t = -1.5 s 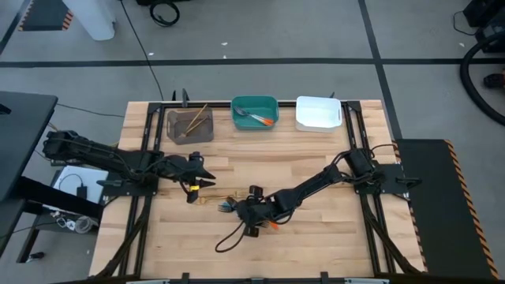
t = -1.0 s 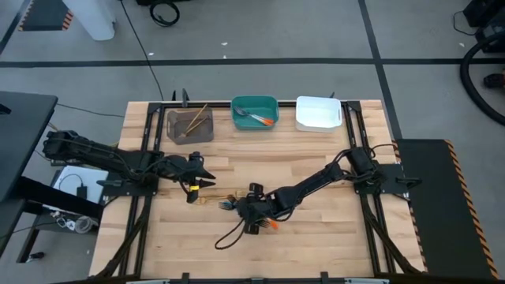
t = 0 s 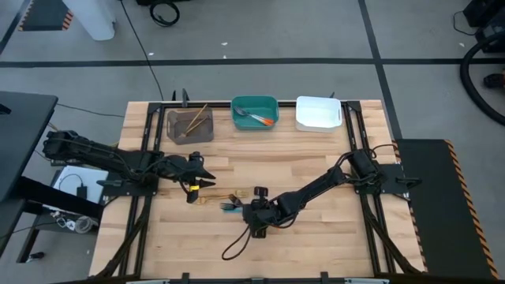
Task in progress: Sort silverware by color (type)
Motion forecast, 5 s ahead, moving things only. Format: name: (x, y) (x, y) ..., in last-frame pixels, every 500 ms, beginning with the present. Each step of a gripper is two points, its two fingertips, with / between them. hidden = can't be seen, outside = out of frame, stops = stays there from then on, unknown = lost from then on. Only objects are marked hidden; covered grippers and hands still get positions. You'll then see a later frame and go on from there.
black fork with blue handle: (246, 211) (247, 212) (247, 213) (248, 215) (248, 216) (248, 218) (248, 219) (249, 217) (246, 214) (246, 204) (252, 193)
robot's right gripper: (249, 213)/(249, 212) (249, 215)/(249, 215) (244, 219)/(244, 215) (242, 219)/(242, 214) (245, 221)/(245, 216) (248, 220)/(248, 219) (247, 220)/(247, 220) (247, 218)/(246, 217) (245, 214)/(245, 213) (245, 204)/(245, 203) (253, 191)/(253, 190)

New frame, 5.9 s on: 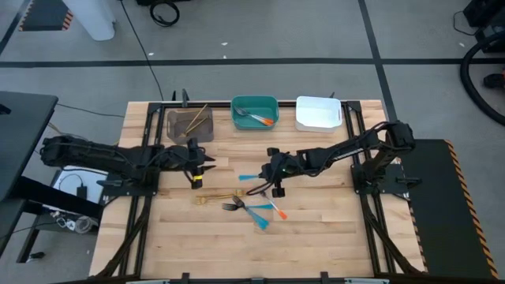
black fork with blue handle: (264, 175) (265, 167) (270, 161) (277, 154) (286, 143) (295, 130) (305, 119) (314, 112) (317, 110) stops
robot's left gripper: (215, 161)/(216, 166) (214, 153)/(215, 157) (220, 149)/(221, 154) (223, 153)/(223, 158) (224, 159)/(224, 164) stops
robot's right gripper: (259, 177)/(259, 176) (260, 168)/(260, 167) (267, 160)/(267, 159) (273, 155)/(273, 154) (285, 142)/(286, 141) (293, 129)/(293, 128) (302, 118)/(302, 117) (311, 110)/(311, 110) (314, 109)/(314, 108) (318, 107)/(318, 106) (319, 108)/(319, 107)

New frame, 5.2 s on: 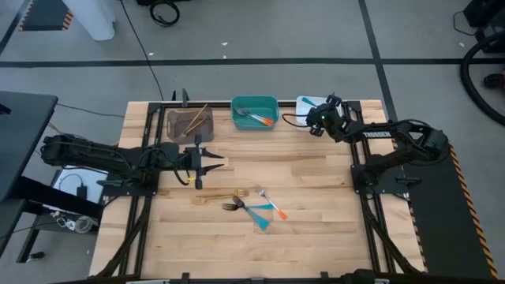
robot's right gripper: (318, 108)/(319, 107) (317, 108)/(317, 107) (317, 109)/(318, 108) (315, 113)/(315, 113) (312, 114)/(313, 113) (312, 114)/(314, 111) (310, 112)/(313, 107) (310, 109)/(313, 104) (311, 108)/(315, 103) (305, 111)/(309, 106) (296, 118)/(299, 113)

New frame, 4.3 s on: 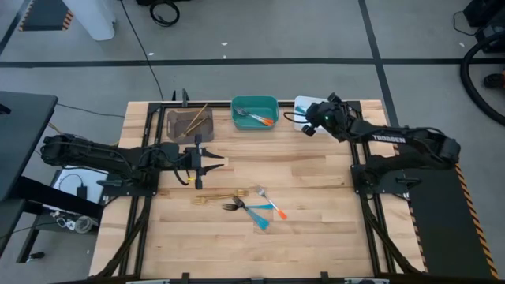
robot's left gripper: (224, 159)/(224, 164) (224, 159)/(224, 164) (224, 159)/(224, 164) (224, 158)/(224, 164) (224, 160)/(224, 165) (221, 166)/(221, 171) (218, 174)/(217, 180) stops
robot's right gripper: (308, 109)/(312, 104) (300, 115)/(304, 109) (290, 126)/(294, 120) (278, 139)/(281, 133) (257, 155)/(259, 149) (245, 175)/(247, 168) (239, 184)/(241, 177) (237, 193)/(238, 186) (236, 207)/(237, 200) (249, 211)/(249, 205) (251, 211)/(251, 205)

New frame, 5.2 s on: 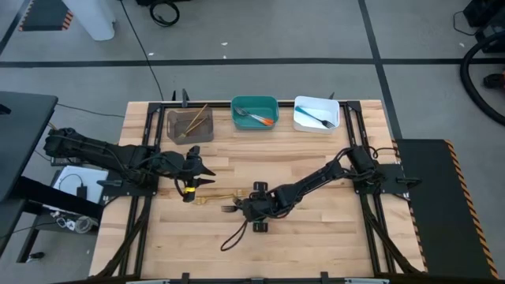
black fork with blue handle: (247, 208) (246, 208) (245, 207) (245, 208) (245, 207) (245, 199) (251, 187) (260, 174) (268, 161) (278, 146) (288, 127)
robot's right gripper: (251, 211)/(251, 206) (250, 209)/(250, 208) (250, 208)/(250, 207) (250, 211)/(250, 209) (249, 209)/(249, 208) (248, 199)/(248, 198) (256, 186)/(256, 185) (264, 174)/(264, 173) (274, 161)/(274, 160) (283, 147)/(283, 146) (292, 125)/(293, 124)

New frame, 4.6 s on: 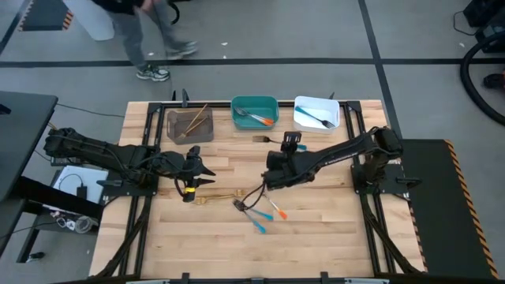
black fork with blue handle: (279, 143) (290, 123) (295, 111) (297, 108) (299, 107) (303, 107) (306, 107) (307, 108) (311, 108) (314, 109) (316, 109)
robot's right gripper: (284, 143)/(284, 142) (295, 121)/(295, 120) (300, 112)/(300, 111) (301, 108)/(301, 106) (303, 109)/(304, 108) (309, 109)/(310, 108) (307, 107)/(308, 106) (309, 109)/(310, 108) (313, 109)/(314, 108) stops

